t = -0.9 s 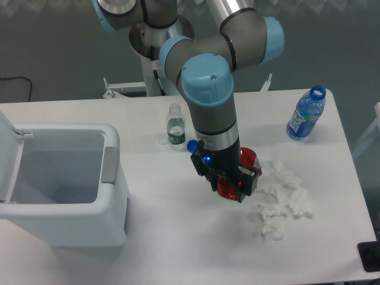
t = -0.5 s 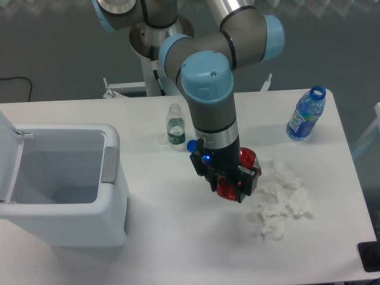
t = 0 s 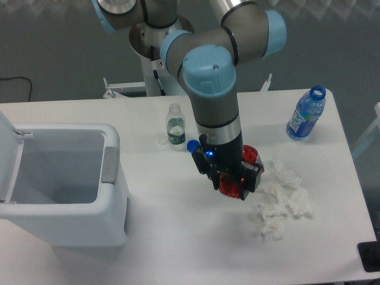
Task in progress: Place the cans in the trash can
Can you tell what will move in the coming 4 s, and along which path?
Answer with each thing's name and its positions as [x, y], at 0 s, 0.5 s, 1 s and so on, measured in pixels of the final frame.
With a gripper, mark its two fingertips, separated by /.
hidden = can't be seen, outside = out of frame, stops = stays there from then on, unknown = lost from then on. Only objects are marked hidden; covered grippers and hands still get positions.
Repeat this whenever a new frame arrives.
crushed red can: [240, 171] [204, 160] [161, 148] [101, 137] [65, 143] [52, 154] [56, 167] [74, 197] [74, 197]
gripper: [242, 198]/[219, 189] [235, 179]/[208, 174] [177, 166]/[144, 166] [113, 152]/[78, 149] [76, 165]/[43, 160] [58, 177]/[24, 170] [58, 185]/[24, 177] [65, 182]/[20, 170] [114, 170]/[64, 163]

